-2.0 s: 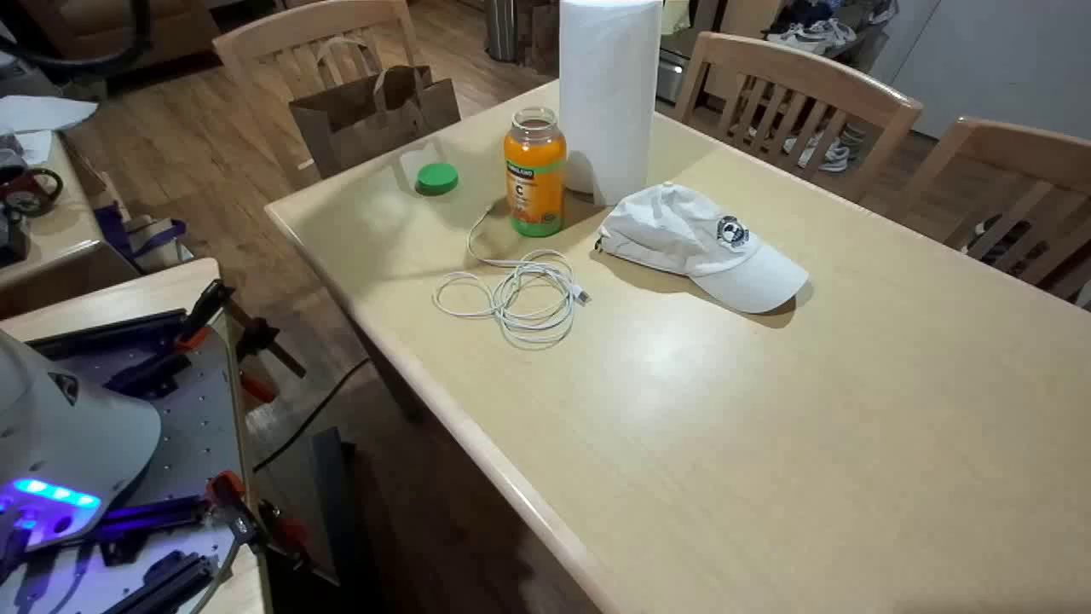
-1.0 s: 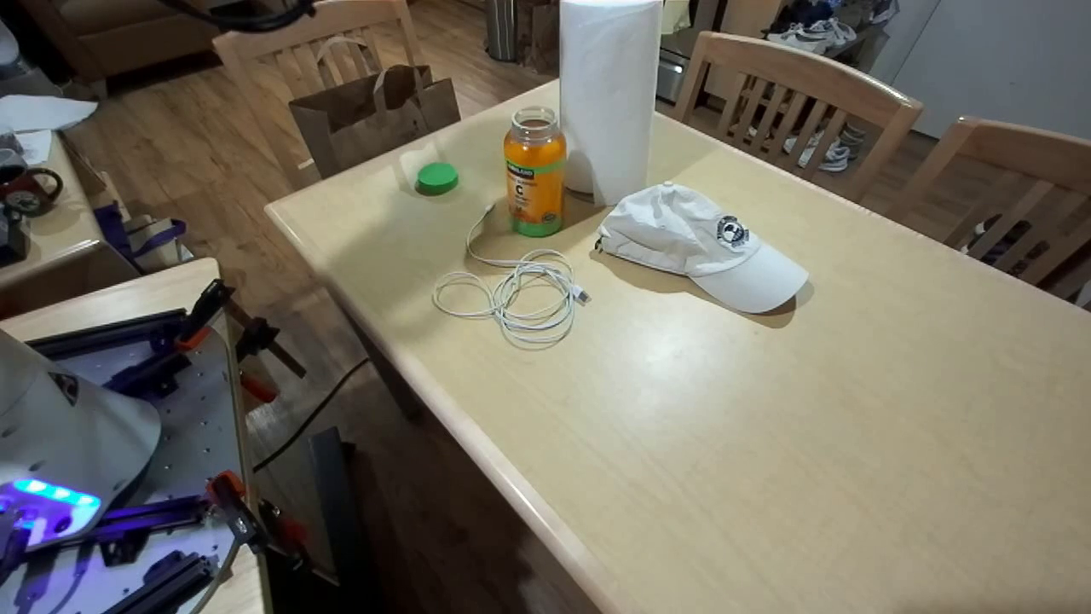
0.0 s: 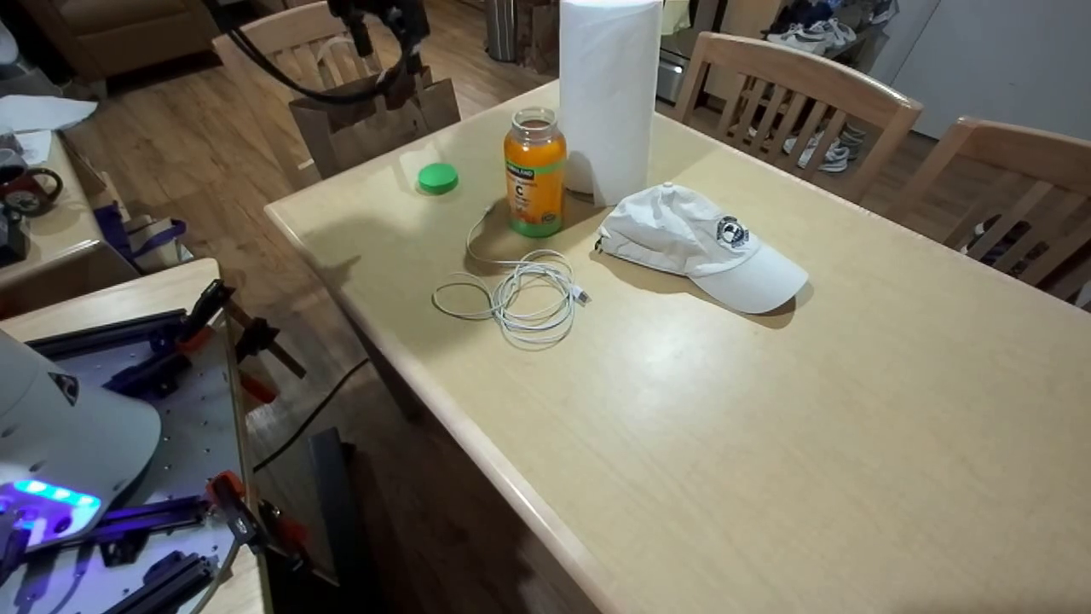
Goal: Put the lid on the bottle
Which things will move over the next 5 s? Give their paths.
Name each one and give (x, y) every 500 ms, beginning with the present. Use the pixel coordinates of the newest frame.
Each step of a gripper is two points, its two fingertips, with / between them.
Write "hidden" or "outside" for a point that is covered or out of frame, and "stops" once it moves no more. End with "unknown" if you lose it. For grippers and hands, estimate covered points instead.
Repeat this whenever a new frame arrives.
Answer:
gripper: (413, 71)/(369, 55) (439, 87)/(395, 74) (448, 124)/(414, 112) (466, 138)/(439, 125) (463, 152)/(440, 130) (452, 168)/(431, 145) (434, 181)/(413, 161) stops

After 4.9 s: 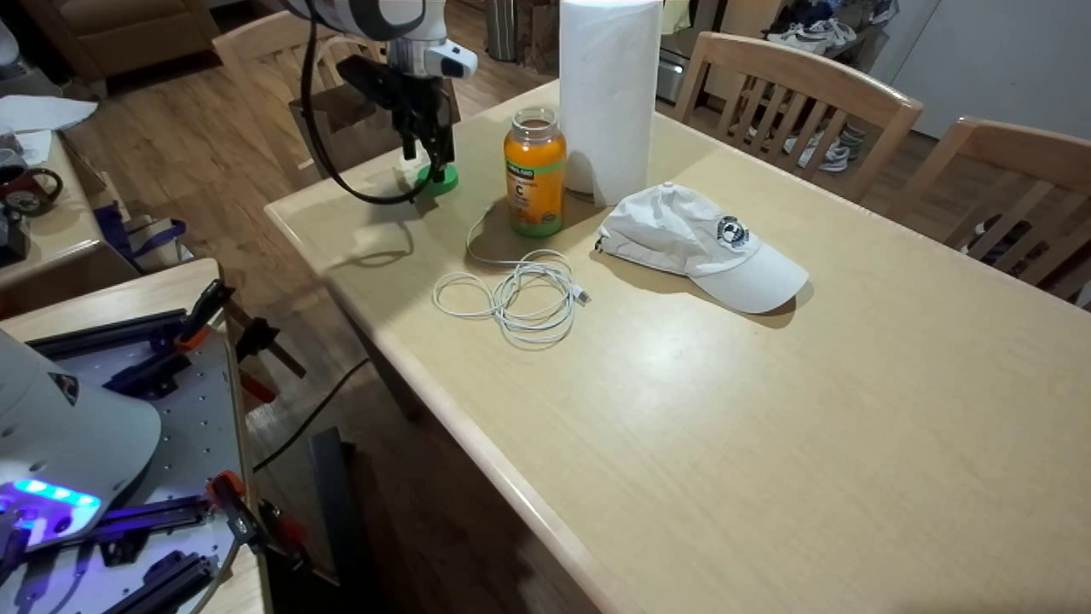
green lid: (436, 177) (436, 177) (436, 177) (437, 177) (438, 176) (440, 173) (450, 160) (457, 122) (460, 74) (458, 71) (459, 81)
gripper: (437, 181)/(412, 160) (441, 181)/(415, 161) (442, 192)/(415, 171) (441, 192)/(412, 171) (440, 190)/(411, 170) (441, 187)/(419, 172) (447, 179)/(424, 165) (462, 133)/(439, 122) (463, 81)/(440, 76) (456, 79)/(437, 71) (458, 96)/(440, 83)

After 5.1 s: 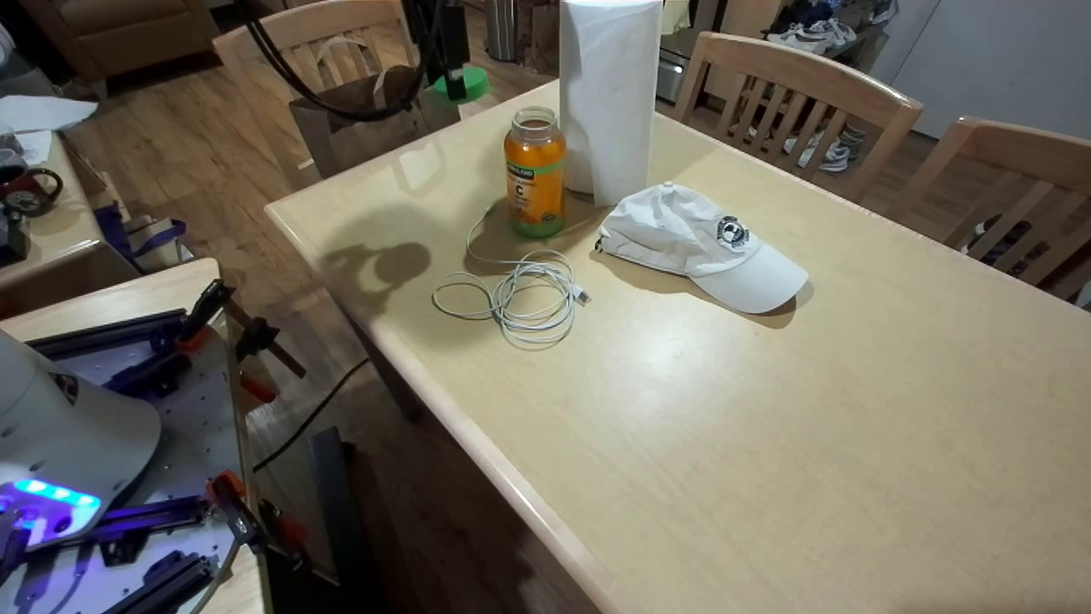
green lid: (460, 84) (473, 64) (464, 77) (455, 111) (474, 84) (514, 85) (518, 89) (515, 84) (523, 90) (531, 96) (537, 101)
gripper: (457, 98)/(439, 85) (474, 76)/(450, 61) (466, 98)/(441, 72) (453, 126)/(428, 110) (477, 92)/(450, 80) (518, 95)/(488, 80) (525, 102)/(492, 87) (522, 95)/(488, 81) (542, 96)/(508, 82) (543, 110)/(512, 91) (541, 122)/(512, 101)

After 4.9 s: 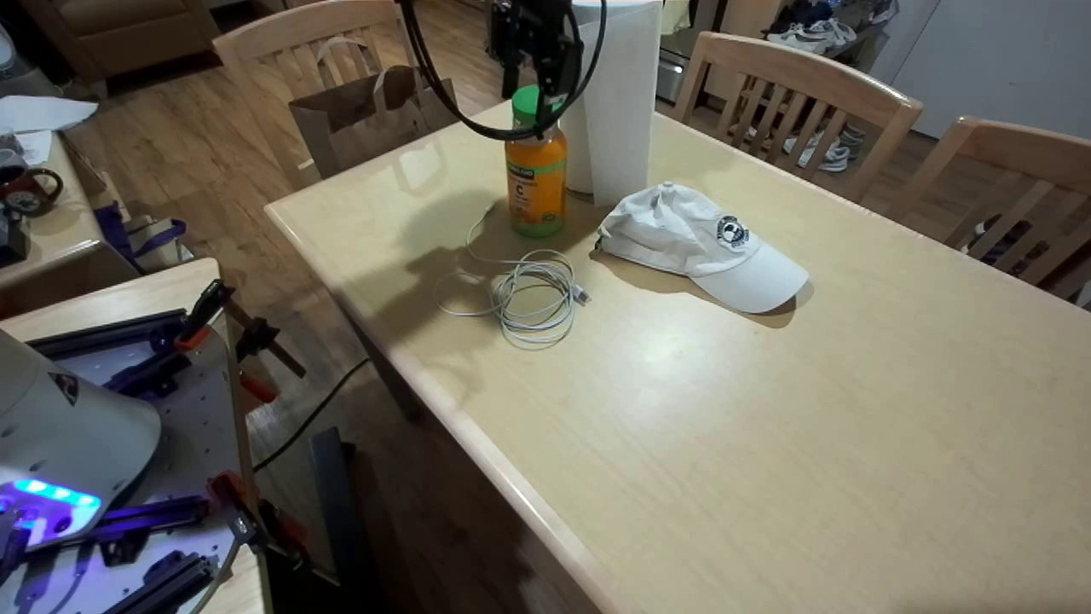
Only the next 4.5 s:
gripper: (541, 121)/(512, 100) (542, 122)/(514, 102) (542, 123)/(516, 103) (543, 125)/(519, 105) (537, 124)/(514, 103) (532, 122)/(509, 100) (524, 131)/(502, 108) (516, 162)/(492, 132) (530, 151)/(502, 121) (538, 63)/(503, 50)

